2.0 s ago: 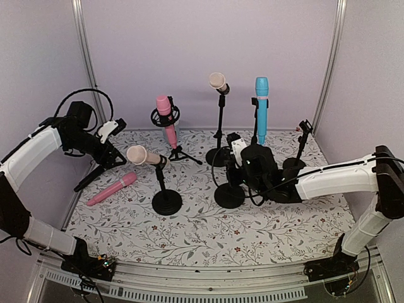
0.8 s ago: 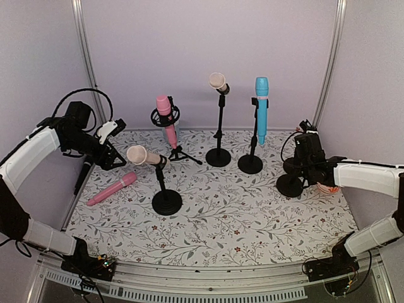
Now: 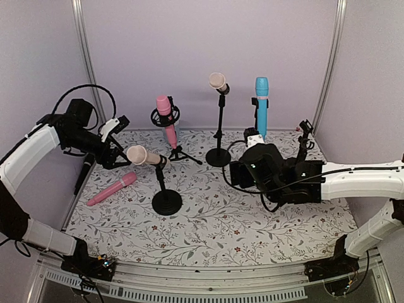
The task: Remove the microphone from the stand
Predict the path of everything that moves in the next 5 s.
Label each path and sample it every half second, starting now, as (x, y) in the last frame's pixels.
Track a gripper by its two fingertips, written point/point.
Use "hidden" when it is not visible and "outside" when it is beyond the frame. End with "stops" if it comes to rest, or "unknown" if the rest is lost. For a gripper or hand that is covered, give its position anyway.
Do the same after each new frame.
short black microphone stand: (165, 188) (167, 191) (167, 193) (167, 193) (167, 193) (168, 192) (169, 191) (173, 191) (176, 191) (181, 188) (181, 187)
beige microphone: (146, 157) (155, 160) (157, 160) (157, 156) (155, 157) hidden hidden hidden hidden hidden (187, 161)
robot's left gripper: (123, 151)/(131, 163) (142, 149)/(145, 164) (143, 163)/(145, 179) (143, 176)/(149, 189) (151, 175)/(156, 184) (160, 175)/(162, 178) (167, 173)/(169, 176) (172, 172)/(173, 174) (177, 171)/(178, 173) (183, 168)/(184, 171) (185, 167)/(186, 170)
robot's right gripper: (231, 164)/(258, 159) (167, 172)/(188, 164) (174, 193)/(195, 178) (149, 166)/(173, 147) (144, 163)/(164, 146) (144, 160)/(158, 149) (148, 158)/(162, 147) (150, 156)/(164, 146) (162, 161)/(176, 150) (170, 166)/(184, 154) (168, 169)/(183, 155)

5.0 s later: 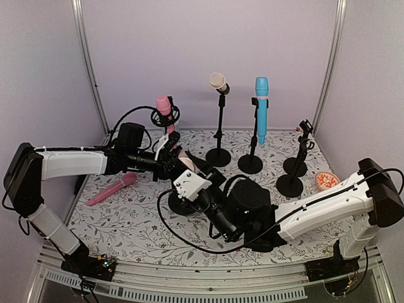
short black microphone stand: (182, 187) (175, 188) (175, 188) (175, 188) (175, 188) (175, 188) (175, 188) (175, 188) (175, 188) (185, 183) (196, 177)
beige microphone: (186, 162) (210, 130) (192, 128) (152, 134) (146, 147) (129, 163) (101, 171) (97, 181) stops
robot's left gripper: (185, 167)/(186, 170) (174, 167)/(179, 180) (157, 152)/(157, 176) (144, 144)/(142, 166) (143, 157)/(141, 164) (119, 163)/(121, 169) (91, 173)/(94, 178) (90, 183)/(95, 189) (90, 174)/(99, 182) (99, 148)/(109, 161) (112, 150)/(121, 165)
robot's right gripper: (168, 169)/(183, 155) (193, 125)/(217, 113) (176, 126)/(194, 116) (136, 136)/(151, 127) (134, 140)/(147, 133) (160, 150)/(181, 141) (176, 151)/(198, 143) (175, 152)/(198, 144) (159, 159)/(181, 149) (159, 172)/(175, 162) (190, 165)/(199, 160)

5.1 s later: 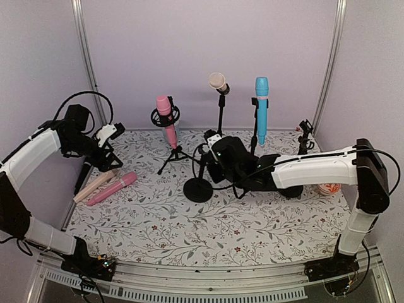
short black microphone stand: (295, 170) (295, 170) (295, 170) (295, 170) (295, 170) (295, 170) (295, 170) (307, 172) stops
short black microphone stand: (199, 175) (199, 174) (199, 174) (199, 174) (205, 172) (240, 169) (266, 167) (277, 170) stops
robot's right gripper: (211, 161)/(219, 157) (249, 150)/(262, 146) (197, 165)/(220, 153) (184, 153)/(201, 144) (198, 150)/(210, 144) (234, 147)/(246, 142) (268, 143)/(279, 139) (283, 142)/(289, 140) (272, 124)/(295, 118) (255, 105)/(276, 98) (257, 99)/(267, 96)

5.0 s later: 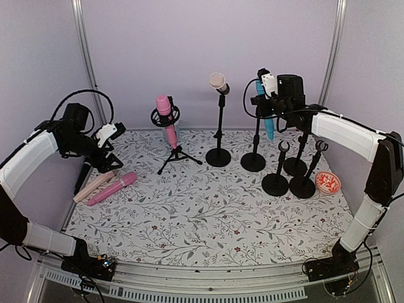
blue microphone: (266, 107) (255, 113) (226, 126) (197, 139) (183, 143) (177, 144) (174, 143) (173, 143) (173, 143) (173, 140) (172, 131)
tall black stand with clamp: (256, 137) (246, 143) (216, 159) (186, 175) (176, 179) (173, 181) stops
robot's left gripper: (113, 150)/(122, 166) (114, 150)/(123, 166) (118, 149)/(126, 165) (123, 147)/(128, 165) (128, 146)/(130, 166) (138, 148)/(138, 168) (151, 141)/(149, 162) (159, 135)/(155, 156) (162, 135)/(157, 153) (161, 137)/(158, 150) (160, 139)/(159, 146)
robot's right gripper: (257, 99)/(266, 96) (250, 103)/(260, 100) (221, 122)/(231, 117) (181, 134)/(191, 127) (168, 139)/(176, 131) (160, 143)/(170, 133) (156, 144)/(170, 129) (161, 130)/(170, 118) (159, 136)/(167, 122) (159, 139)/(165, 129) (158, 124)/(165, 115)

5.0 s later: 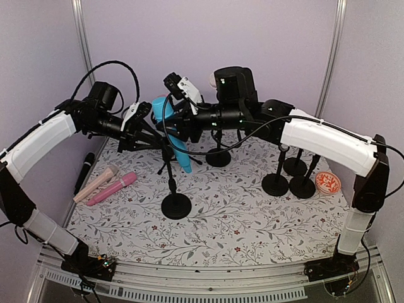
blue microphone: (172, 133) (187, 91) (166, 103) (131, 129) (117, 148) (112, 183) (111, 201) (110, 208) stops
robot's left gripper: (160, 139)/(159, 146) (162, 134)/(158, 151) (155, 121)/(149, 148) (142, 127)/(137, 141) (125, 144)/(124, 152) (115, 193)/(117, 201) (113, 200)/(117, 211) (116, 194)/(122, 208) (123, 174)/(129, 189) stops
robot's right gripper: (158, 126)/(164, 117) (175, 78)/(183, 69) (154, 91)/(163, 82) (117, 124)/(127, 113) (126, 122)/(148, 102) (174, 116)/(197, 102) (179, 138)/(199, 125) (184, 167)/(201, 157) (171, 185)/(187, 174) (163, 183)/(175, 175) (168, 182)/(172, 179)

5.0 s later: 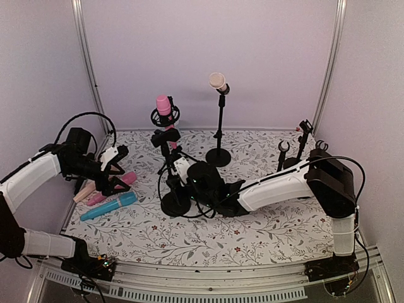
tall black stand with clamp: (172, 177) (174, 166) (170, 158) (167, 156) (163, 153) (162, 153) (162, 152) (161, 149) (160, 146) (156, 148) (152, 149)
robot's left gripper: (124, 173)/(129, 189) (145, 170)/(147, 183) (164, 170)/(164, 178) (165, 174)/(165, 176) (164, 174)/(162, 182) (162, 178)/(161, 181) (161, 174)/(161, 177) (160, 170)/(160, 173) (159, 169)/(159, 172) (158, 172)/(157, 175) (154, 175)/(152, 177)
robot's right gripper: (168, 182)/(172, 179) (171, 170)/(175, 168) (164, 158)/(168, 157) (161, 160)/(165, 158) (160, 158)/(164, 156) (158, 159)/(162, 157) (154, 148)/(171, 145) (150, 147)/(164, 146) (153, 151)/(158, 151) (150, 153)/(155, 152) (146, 156)/(147, 153)

